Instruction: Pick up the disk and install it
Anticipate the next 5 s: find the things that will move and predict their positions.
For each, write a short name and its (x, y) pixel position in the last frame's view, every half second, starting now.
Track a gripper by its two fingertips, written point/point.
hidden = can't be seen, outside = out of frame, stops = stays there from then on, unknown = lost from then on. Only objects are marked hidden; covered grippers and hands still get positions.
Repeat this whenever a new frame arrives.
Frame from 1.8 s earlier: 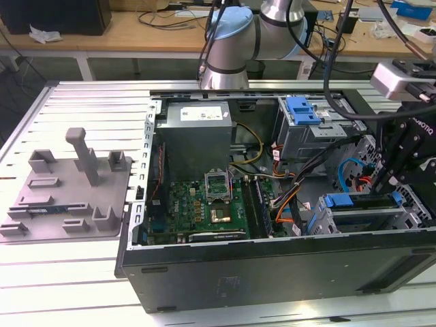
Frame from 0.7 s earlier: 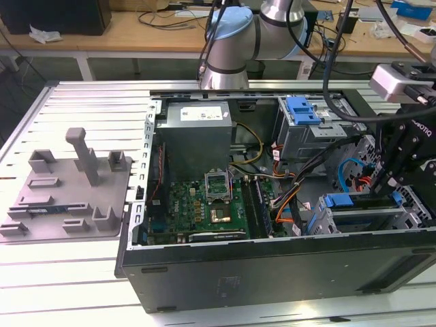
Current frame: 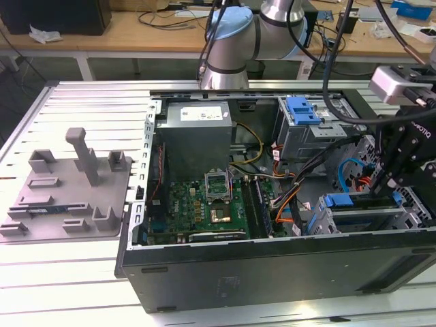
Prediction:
gripper: (377, 188)/(380, 191) (376, 189)/(379, 192) (376, 189)/(378, 193) (375, 184)/(382, 194) (381, 173)/(391, 187) (383, 171)/(393, 184) (383, 171)/(393, 184) (383, 171)/(393, 184) (383, 171)/(393, 184) (378, 164)/(388, 176) (377, 162)/(388, 173)

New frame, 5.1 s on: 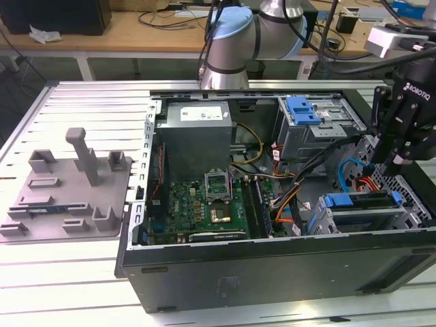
gripper: (376, 162)/(386, 173) (369, 161)/(379, 172) (364, 161)/(374, 172) (364, 162)/(374, 173) (365, 162)/(375, 173) (365, 162)/(375, 173) (364, 162)/(373, 173) (363, 163)/(372, 174) (363, 163)/(372, 174) (365, 166)/(369, 171) (365, 168)/(368, 170)

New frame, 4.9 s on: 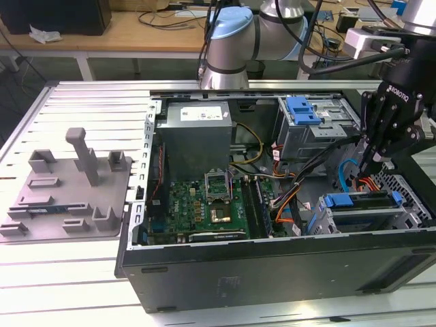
gripper: (365, 168)/(367, 170) (365, 168)/(367, 170) (363, 165)/(365, 168) (365, 168)/(367, 170) (369, 172)/(371, 175) (372, 174)/(374, 177) (375, 178)/(378, 181) (375, 178)/(377, 181) (374, 179)/(376, 182) stops

